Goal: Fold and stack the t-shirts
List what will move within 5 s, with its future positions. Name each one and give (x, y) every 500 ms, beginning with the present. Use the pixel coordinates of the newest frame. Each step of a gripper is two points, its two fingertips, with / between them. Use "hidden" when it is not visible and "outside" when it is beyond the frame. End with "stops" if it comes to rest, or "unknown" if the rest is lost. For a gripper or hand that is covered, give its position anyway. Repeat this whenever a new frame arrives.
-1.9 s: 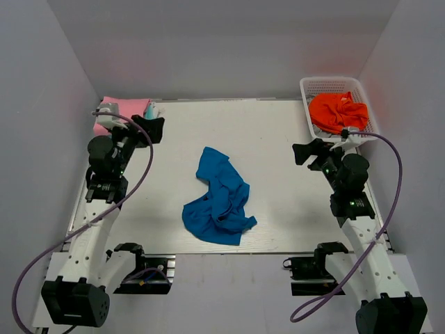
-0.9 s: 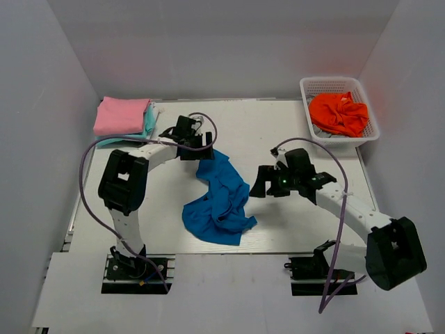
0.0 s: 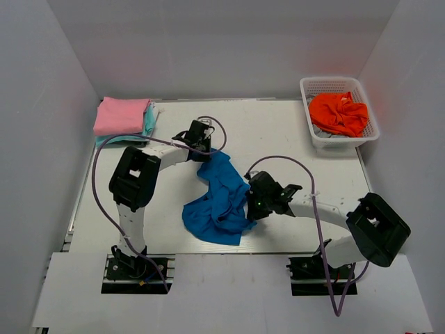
blue t-shirt: (219, 202) (210, 190) (199, 179) (193, 174) (192, 153) (196, 124) (218, 109) (221, 132) (213, 153) (225, 191) (226, 186)
robot's left gripper: (208, 159)/(208, 159) (197, 139)/(197, 139) (187, 119)/(187, 119) (186, 134)/(186, 134) (179, 134)/(179, 134) (158, 27)/(158, 27) (139, 72)/(139, 72) (123, 61)/(123, 61) (63, 52)/(63, 52) (171, 88)/(183, 86) (160, 131)/(181, 127)
robot's right gripper: (248, 217)/(248, 217) (260, 195)/(260, 195) (251, 179)/(259, 177) (223, 173)/(243, 173) (230, 177)/(230, 177) (270, 51)/(270, 51) (321, 84)/(321, 84) (360, 87)/(360, 87) (415, 90)/(415, 90) (289, 107)/(295, 108) (268, 125)/(290, 127)

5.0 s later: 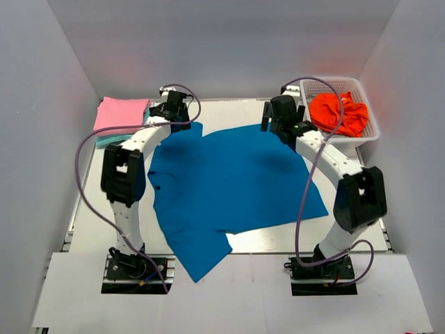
blue t-shirt: (226, 186) (226, 186) (227, 174) (225, 167) (225, 166) (225, 166) (225, 166) (225, 166) (225, 164) (225, 157) (225, 148)
robot's left gripper: (160, 130)/(181, 126) (169, 149)/(188, 145) (183, 121)/(201, 119) (183, 108)/(201, 106) (168, 205)/(187, 196) (168, 248)/(187, 238) (180, 248)/(184, 247) (186, 238)/(186, 238) (190, 216)/(190, 216) (190, 178)/(190, 178) (178, 146)/(178, 146)
robot's right gripper: (269, 124)/(290, 126) (263, 155)/(283, 157) (261, 158)/(280, 161) (262, 147)/(281, 151) (282, 170)/(302, 177) (289, 179)/(309, 189) (297, 184)/(316, 195) (304, 200)/(318, 209) (306, 199)/(306, 199) (303, 172)/(303, 172) (301, 152)/(301, 152)

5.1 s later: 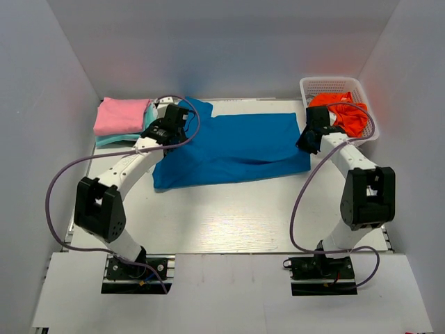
blue t-shirt: (225, 146) (225, 145) (225, 145) (220, 159) (216, 181) stops
robot's left gripper: (176, 138)/(176, 138) (162, 130)/(182, 124) (170, 157)/(190, 151) (168, 180)/(187, 172) (162, 201)/(181, 191) (163, 138)/(183, 130) (162, 127)/(178, 123) (175, 126)/(175, 126) (172, 132)/(172, 132) (173, 140)/(173, 140) (172, 136)/(172, 136)
robot's right gripper: (302, 148)/(302, 148) (296, 136)/(309, 143) (280, 147)/(297, 154) (281, 170)/(298, 177) (289, 191)/(310, 198) (281, 147)/(301, 154) (280, 141)/(299, 146) (280, 142)/(299, 147) (278, 139)/(294, 144) (279, 137)/(293, 141) (280, 129)/(293, 133)

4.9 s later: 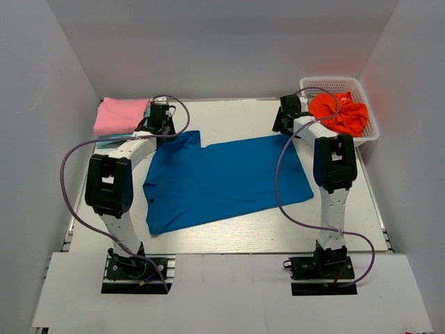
blue t-shirt: (218, 181) (220, 182) (223, 184) (227, 188) (227, 191) (227, 191) (227, 191) (227, 186) (227, 178) (226, 170) (223, 171)
robot's left gripper: (172, 136)/(172, 136) (172, 139)/(172, 139) (170, 151)/(170, 151) (171, 183)/(171, 183) (173, 206)/(173, 206) (173, 199)/(182, 193) (169, 189)/(183, 180) (172, 183)/(189, 173) (177, 155)/(194, 146) (221, 112)/(231, 104) (235, 111)/(246, 106)
robot's right gripper: (280, 131)/(295, 135) (283, 133)/(290, 135) (289, 138)/(289, 138) (294, 141)/(294, 141) (301, 151)/(301, 151) (302, 150)/(302, 150) (303, 156)/(314, 161) (266, 158)/(280, 161) (270, 172)/(284, 176) (228, 230)/(243, 222) (213, 241)/(224, 226)

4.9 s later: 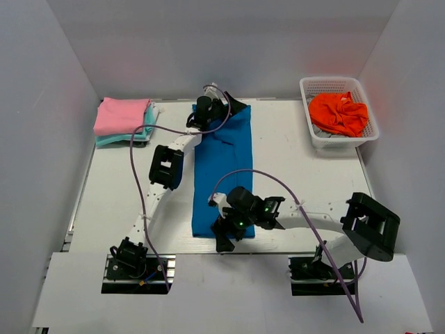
blue t-shirt: (223, 171) (223, 171) (223, 171) (223, 170) (223, 169) (223, 156) (224, 147) stops
robot's left gripper: (235, 111)/(245, 106) (230, 93)/(243, 89) (198, 205)/(214, 202) (193, 232)/(204, 229) (199, 232)/(199, 232) (206, 187)/(206, 187) (206, 148)/(206, 148) (206, 144)/(206, 144) (190, 133)/(208, 125) (189, 177)/(206, 171) (200, 179)/(203, 177)
robot's right gripper: (216, 249)/(225, 233) (221, 231)/(238, 220) (242, 242)/(261, 235) (238, 238)/(258, 237) (250, 236)/(250, 236) (244, 193)/(244, 193) (246, 150)/(246, 150) (245, 142)/(245, 142) (238, 133)/(256, 137) (243, 171)/(262, 174) (247, 175)/(255, 177)

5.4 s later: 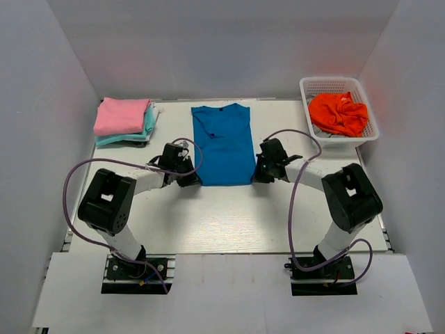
blue t-shirt: (224, 146) (228, 174) (230, 185) (230, 183) (228, 177) (228, 177) (228, 177) (227, 175) (216, 167) (185, 143) (159, 118)
robot's left gripper: (201, 182)/(201, 182) (204, 206)/(204, 206) (203, 197)/(203, 197) (202, 167)/(202, 167) (198, 156)/(198, 156) (187, 158)/(206, 150) (192, 177)/(210, 173) (203, 174)/(208, 173) (192, 161)/(192, 161) (167, 125)/(167, 125) (144, 91)/(144, 91)
robot's right gripper: (253, 179)/(253, 179) (264, 199)/(264, 199) (264, 193)/(264, 193) (263, 167)/(263, 167) (256, 153)/(256, 153) (242, 147)/(259, 152) (251, 159)/(269, 163) (258, 161)/(277, 166) (269, 168)/(289, 172) (271, 173)/(291, 176) (269, 170)/(289, 174)

